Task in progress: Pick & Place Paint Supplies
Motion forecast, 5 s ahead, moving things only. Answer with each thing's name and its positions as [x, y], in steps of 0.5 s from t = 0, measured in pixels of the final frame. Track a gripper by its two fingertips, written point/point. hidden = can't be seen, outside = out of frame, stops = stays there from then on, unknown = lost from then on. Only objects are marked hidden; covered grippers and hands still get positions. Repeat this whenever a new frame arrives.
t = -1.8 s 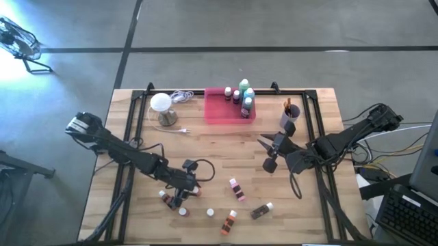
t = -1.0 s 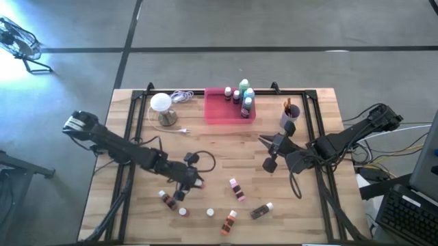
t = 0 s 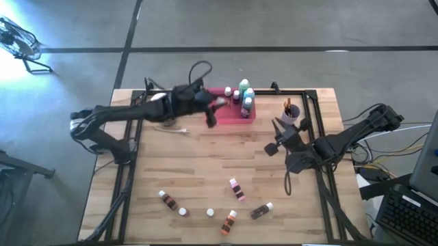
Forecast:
red paint bottle: [223, 103] [218, 90] [218, 92] stops
robot's left gripper: [224, 97]/[226, 102] [219, 82]/[222, 86] [218, 85]/[220, 88] [220, 87]/[222, 90] [220, 88]/[222, 92] [220, 87]/[223, 92] [219, 79]/[223, 85] [214, 100]/[216, 108] [205, 131]/[207, 140] [187, 164]/[187, 174] [170, 181]/[168, 191]
robot's right gripper: [272, 120]/[274, 118] [274, 119]/[276, 117] [276, 112]/[280, 109] [276, 109]/[281, 106] [278, 108]/[280, 107] [277, 108]/[280, 106] [276, 108]/[281, 106] [275, 109]/[282, 106] [272, 112]/[280, 107] [269, 114]/[277, 109] [267, 118]/[273, 113]

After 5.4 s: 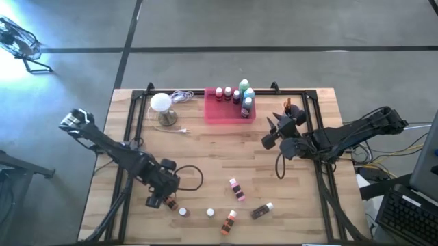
brown paint bottle: [168, 200] hidden hidden hidden hidden hidden [184, 176] [202, 160] [214, 147] [217, 133] [222, 133]
robot's left gripper: [171, 187]/[167, 196] [169, 195]/[165, 204] [173, 201]/[168, 209] [179, 198]/[174, 206] [180, 197]/[176, 204] [174, 191]/[171, 198] [193, 171]/[191, 178] [211, 157]/[209, 164] [220, 145]/[218, 152] [219, 126]/[219, 134] [224, 127]/[222, 135]
robot's right gripper: [267, 118]/[272, 114] [268, 117]/[272, 114] [268, 117]/[271, 115] [268, 117]/[272, 114] [267, 118]/[273, 114] [266, 119]/[273, 113] [266, 119]/[272, 115] [267, 119]/[271, 116] [263, 125]/[265, 123] [244, 145]/[246, 139] [239, 147]/[242, 139]

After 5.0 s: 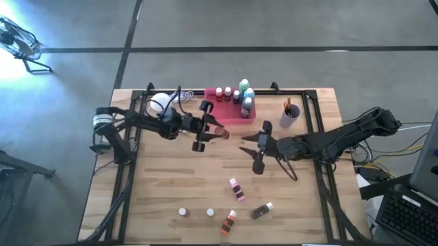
brown paint bottle: [222, 133] [223, 131] [222, 128] [220, 124] [218, 130] [222, 141] [227, 150] [230, 146] [234, 141] [243, 139] [250, 137]
robot's left gripper: [224, 127]/[222, 135] [225, 124]/[223, 132] [225, 121]/[223, 130] [218, 116]/[215, 125] [210, 121]/[207, 132] [219, 139]/[217, 149] [217, 150]/[214, 158] [226, 136]/[223, 147] [231, 131]/[227, 142] [248, 134]/[243, 144] [254, 131]/[251, 140]
robot's right gripper: [239, 147]/[242, 139] [232, 144]/[235, 134] [231, 143]/[234, 133] [235, 139]/[239, 126] [242, 142]/[246, 126] [245, 147]/[247, 133] [244, 151]/[243, 138] [236, 158]/[237, 143] [239, 149]/[243, 137] [244, 146]/[249, 136] [245, 146]/[251, 134]

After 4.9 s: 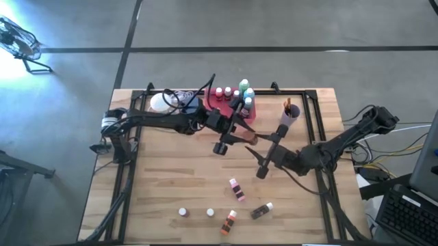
brown paint bottle: [250, 138] [248, 131] [248, 132] [249, 132] [250, 133] [251, 129] [248, 141] [253, 156] [256, 159] [259, 161] [255, 161]
robot's left gripper: [254, 132]/[250, 141] [252, 124]/[249, 133] [253, 125]/[250, 134] [254, 127]/[251, 136] [255, 128]/[251, 139] [248, 117]/[243, 129] [235, 123]/[231, 132] [235, 139]/[231, 147] [240, 147]/[235, 158] [250, 148]/[244, 161] [252, 150]/[246, 163]
robot's right gripper: [245, 146]/[251, 135] [248, 142]/[254, 133] [249, 141]/[253, 133] [248, 139]/[251, 132] [248, 138]/[251, 132] [251, 133]/[254, 128] [249, 144]/[252, 139] [256, 162]/[257, 158] [263, 169]/[265, 165] [262, 167]/[264, 162] [257, 167]/[259, 162]

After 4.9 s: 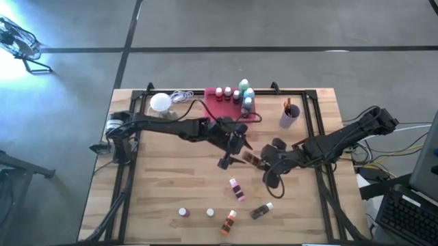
brown paint bottle: [255, 161] [253, 158] [253, 157] [252, 158] [250, 158] [242, 153] [242, 139] [243, 129] [243, 128] [243, 129] [247, 130]
robot's left gripper: [252, 149]/[245, 163] [253, 151]/[246, 164] [254, 152]/[248, 163] [252, 154]/[249, 161] [252, 154]/[249, 161] [245, 150]/[243, 156] [252, 139]/[250, 146] [242, 123]/[241, 130] [241, 121]/[238, 130] [237, 120]/[233, 129] [250, 126]/[246, 134]
robot's right gripper: [259, 167]/[260, 163] [256, 164]/[257, 159] [256, 164]/[257, 159] [256, 164]/[257, 159] [255, 165]/[257, 159] [265, 169]/[267, 162] [268, 153]/[272, 149] [270, 142]/[276, 136] [265, 144]/[274, 133] [260, 145]/[268, 129] [261, 135]/[270, 122]

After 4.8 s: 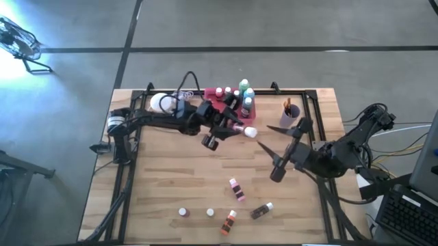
brown paint bottle: [244, 130] [252, 131] [255, 137] [256, 138] [256, 138] [256, 139] [255, 140] [255, 140] [255, 139] [252, 133] [246, 119]
robot's left gripper: [242, 123]/[238, 132] [253, 125]/[249, 132] [257, 132]/[253, 138] [256, 135]/[253, 139] [256, 135]/[253, 139] [255, 138]/[252, 141] [255, 137]/[252, 140] [255, 137]/[252, 141] [254, 134]/[246, 141] [236, 101]/[231, 107] [217, 98]/[217, 107]
robot's right gripper: [258, 143]/[266, 128] [265, 138]/[274, 126] [261, 155]/[267, 142] [262, 158]/[267, 144] [259, 152]/[262, 141] [259, 149]/[263, 137] [260, 147]/[263, 138] [260, 146]/[262, 140] [261, 145]/[263, 140] [260, 140]/[262, 134] [254, 126]/[256, 121]

